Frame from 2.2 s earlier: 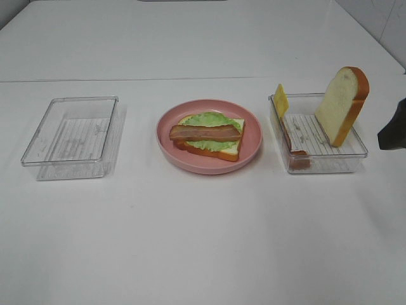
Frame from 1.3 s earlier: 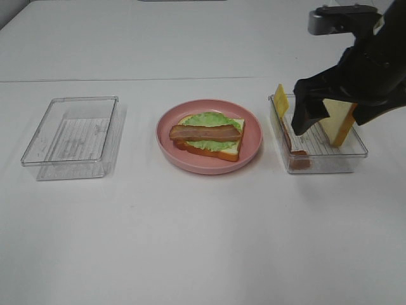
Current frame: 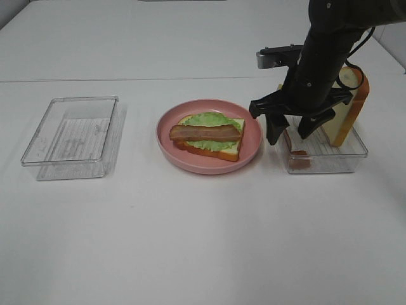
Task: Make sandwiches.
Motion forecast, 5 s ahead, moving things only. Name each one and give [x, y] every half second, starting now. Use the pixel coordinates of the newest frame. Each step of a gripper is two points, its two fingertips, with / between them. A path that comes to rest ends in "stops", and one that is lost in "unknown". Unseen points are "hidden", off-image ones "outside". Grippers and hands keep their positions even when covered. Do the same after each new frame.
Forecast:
bacon strip: [292, 147] [292, 147] [296, 114] [284, 88] [221, 91] [195, 100] [185, 114] [197, 119] [211, 123] stops
black robot gripper: [272, 144]/[303, 139] [287, 142]/[291, 140] [296, 106]/[300, 104] [289, 78]/[293, 76] [228, 83]/[232, 81] [201, 93]/[205, 92] [196, 110]/[200, 107] [207, 112]/[212, 109] [214, 113]/[232, 104] [212, 90]/[259, 66] [238, 64]/[290, 42]

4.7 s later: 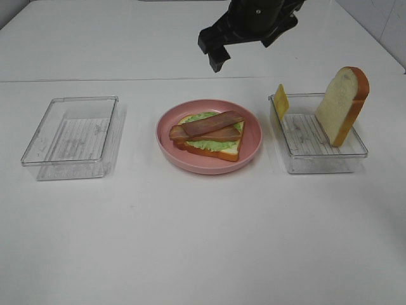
yellow cheese slice: [280, 108] [280, 108] [280, 108] [280, 108] [280, 108] [280, 109] [281, 108] [283, 96] [273, 66] [217, 93] [197, 118]
black robot gripper: [216, 71]/[266, 46] [253, 59]/[306, 39] [270, 67]/[324, 52] [260, 100]/[310, 87] [256, 117]/[302, 104] [261, 119]/[294, 110] [276, 113]/[286, 110] [284, 101]/[288, 98] [276, 69]/[280, 66] [220, 96]/[224, 93] [203, 119]/[207, 116]

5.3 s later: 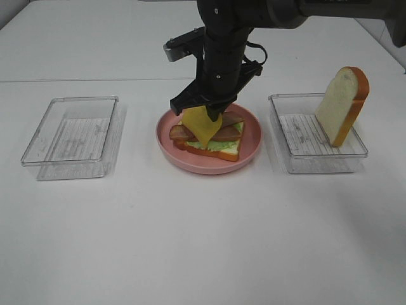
yellow cheese slice: [202, 125] [208, 126] [213, 128] [217, 129] stops
plain white bread slice: [342, 105] [342, 105] [342, 105] [342, 105] [342, 105] [342, 105] [342, 105] [338, 105] [338, 56] [261, 64] [197, 89]
black robot gripper: [213, 121]/[218, 118] [222, 103]/[242, 91] [230, 86]/[267, 64] [247, 70]/[297, 44] [297, 63]/[351, 49] [335, 64]/[390, 60] [322, 98]/[369, 96] [336, 98]/[355, 91] [338, 48]/[360, 39] [261, 57]/[282, 47] [198, 81]/[218, 71]

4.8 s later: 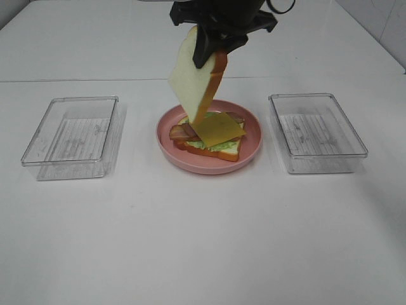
plain white bread slice: [198, 75] [195, 109] [202, 117] [212, 122] stops
black robot gripper: [198, 68]/[219, 58] [197, 101]/[216, 92] [199, 110]/[228, 98] [216, 111]/[258, 92] [231, 79]/[280, 57] [265, 54]/[324, 28] [362, 133]/[405, 105] outside outside outside outside

